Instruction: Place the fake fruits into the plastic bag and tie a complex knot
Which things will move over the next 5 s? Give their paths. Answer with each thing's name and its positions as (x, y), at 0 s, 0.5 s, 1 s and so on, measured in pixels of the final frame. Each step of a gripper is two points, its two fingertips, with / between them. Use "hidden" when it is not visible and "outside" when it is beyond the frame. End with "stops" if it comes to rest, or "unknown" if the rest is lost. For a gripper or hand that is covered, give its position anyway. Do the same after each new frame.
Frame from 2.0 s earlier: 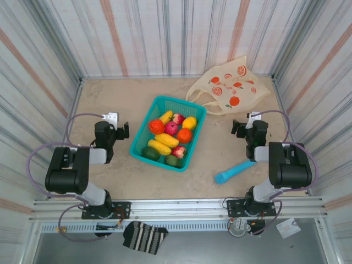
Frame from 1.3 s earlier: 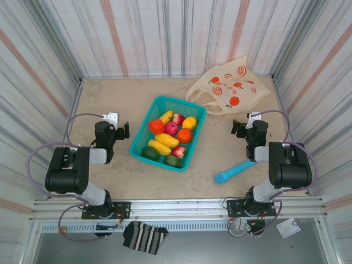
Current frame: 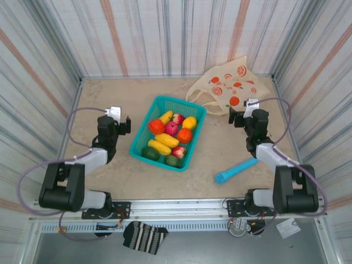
teal basket of fake fruits: (168, 133) (168, 133) (168, 130) (168, 128) (168, 125) (154, 109) (148, 102) stops
cream plastic bag with orange print: (231, 88) (231, 88) (231, 88) (231, 88) (231, 88) (231, 88) (231, 88) (231, 88) (226, 88) (217, 92) (213, 99)
robot's left gripper: (108, 116)/(127, 117) (129, 96)/(151, 102) (136, 139)/(152, 143) (154, 174)/(157, 175) (153, 160)/(157, 160) (160, 148)/(164, 147) (165, 130)/(174, 131) (149, 121)/(160, 125) (149, 119)/(159, 123) (159, 118)/(171, 123) (177, 115)/(186, 127)
robot's right gripper: (230, 109)/(249, 108) (196, 102)/(218, 96) (195, 131)/(209, 130) (193, 143)/(203, 143) (184, 142)/(193, 141) (166, 118)/(179, 117) (205, 101)/(214, 102) (211, 100)/(227, 96) (217, 90)/(217, 90) (224, 82)/(224, 82) (217, 89)/(217, 89)

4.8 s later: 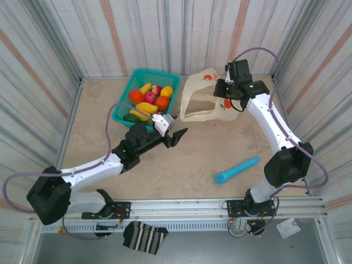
teal basket of fake fruits: (147, 101) (147, 101) (147, 101) (147, 101) (147, 101) (147, 101) (147, 101) (148, 96) (188, 91) (215, 94) (227, 106)
cream plastic bag with orange print: (212, 97) (214, 102) (214, 102) (215, 102) (209, 116) (201, 135) (196, 142) (191, 140) (182, 147) (164, 146) (151, 140)
robot's left gripper: (177, 117)/(186, 128) (179, 113)/(188, 124) (183, 114)/(189, 122) (187, 117)/(187, 117) (185, 128)/(185, 128) (176, 152)/(176, 153) (167, 149)/(167, 149) (159, 141)/(160, 141) (145, 132)/(145, 132) (119, 119)/(119, 119) (105, 115)/(105, 115)
robot's right gripper: (218, 89)/(218, 89) (218, 88)/(218, 88) (217, 88)/(217, 88) (216, 88)/(218, 89) (198, 84)/(208, 84) (185, 83)/(193, 87) (172, 93)/(178, 98) (174, 91)/(175, 92) (207, 93)/(208, 94) (242, 103)/(242, 105) (247, 120)/(247, 122)

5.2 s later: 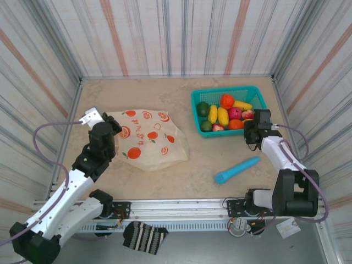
cream plastic bag with orange print: (149, 139) (152, 136) (159, 136) (156, 133) (158, 131) (159, 130) (161, 129) (159, 123) (155, 119) (152, 112) (157, 111)
robot's left gripper: (105, 114)/(105, 114) (115, 107)/(115, 107) (121, 109)/(121, 109) (126, 106)/(126, 106) (141, 114)/(141, 114) (151, 117)/(151, 117) (143, 116)/(143, 116) (136, 122)/(137, 123) (156, 143)/(156, 143) (126, 122)/(126, 122) (146, 126)/(146, 126)
robot's right gripper: (247, 128)/(247, 130) (236, 111)/(244, 123) (216, 113)/(221, 115) (168, 125)/(170, 124) (168, 95)/(177, 94) (157, 132)/(172, 121) (164, 129)/(176, 119) (180, 114)/(181, 113) (167, 108)/(169, 107) (178, 110)/(187, 106) (170, 115)/(179, 110)

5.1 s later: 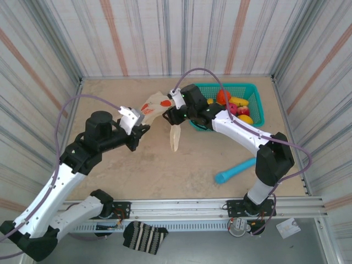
cream plastic bag with orange print: (158, 111) (156, 112) (151, 121) (146, 123) (141, 122) (150, 113) (172, 93) stops
robot's left gripper: (149, 127)/(149, 127) (144, 121)/(144, 121) (144, 121)/(144, 121) (144, 116)/(144, 116) (144, 118)/(144, 118) (127, 100)/(146, 113) (125, 109)/(144, 113) (134, 112)/(151, 110) (175, 100)/(194, 99) (179, 110)/(192, 117) (190, 105)/(196, 112)
robot's right gripper: (164, 115)/(174, 109) (162, 115)/(171, 107) (142, 119)/(146, 108) (134, 126)/(136, 112) (131, 121)/(131, 121) (160, 78)/(160, 78) (181, 99)/(186, 104) (174, 115)/(180, 114) (220, 97)/(227, 99) (225, 101)/(232, 104) (221, 103)/(228, 105)

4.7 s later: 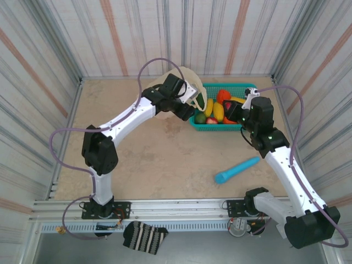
cream plastic bag with orange print: (173, 93) (174, 94) (170, 101) (150, 125) (144, 135) (144, 131) (144, 128) stops
robot's left gripper: (182, 105)/(193, 114) (192, 109)/(193, 110) (165, 107)/(165, 107) (142, 131)/(142, 131) (141, 143)/(141, 143) (142, 150)/(148, 149) (147, 153)/(152, 153) (150, 162)/(158, 166) (155, 159)/(163, 163) (155, 163)/(162, 168) (154, 169)/(160, 173)
robot's right gripper: (224, 102)/(231, 104) (221, 100)/(227, 103) (200, 97)/(212, 99) (166, 113)/(178, 109) (165, 133)/(167, 132) (171, 126)/(171, 126) (170, 126)/(170, 126) (170, 120)/(170, 120) stops

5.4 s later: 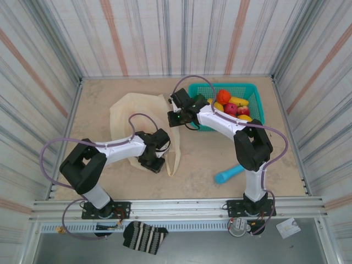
cream plastic bag with orange print: (145, 128) (145, 129) (145, 132) (144, 136) (143, 139) (136, 121) (133, 117) (145, 96) (145, 106) (146, 112) (149, 116)
robot's left gripper: (152, 167)/(158, 171) (154, 167)/(154, 167) (148, 141)/(149, 141) (143, 133)/(143, 133) (140, 119)/(140, 119) (140, 105)/(140, 105) (150, 117)/(150, 117) (158, 141)/(158, 141) (143, 112)/(143, 112) (142, 113)/(142, 113) (147, 126)/(147, 126)
robot's right gripper: (171, 121)/(171, 121) (171, 124)/(171, 124) (178, 108)/(178, 108) (167, 105)/(170, 104) (140, 141)/(140, 141) (139, 138)/(147, 132) (135, 109)/(146, 104) (157, 64)/(170, 64) (152, 103)/(162, 100) (173, 94)/(184, 93) (198, 97)/(210, 98)

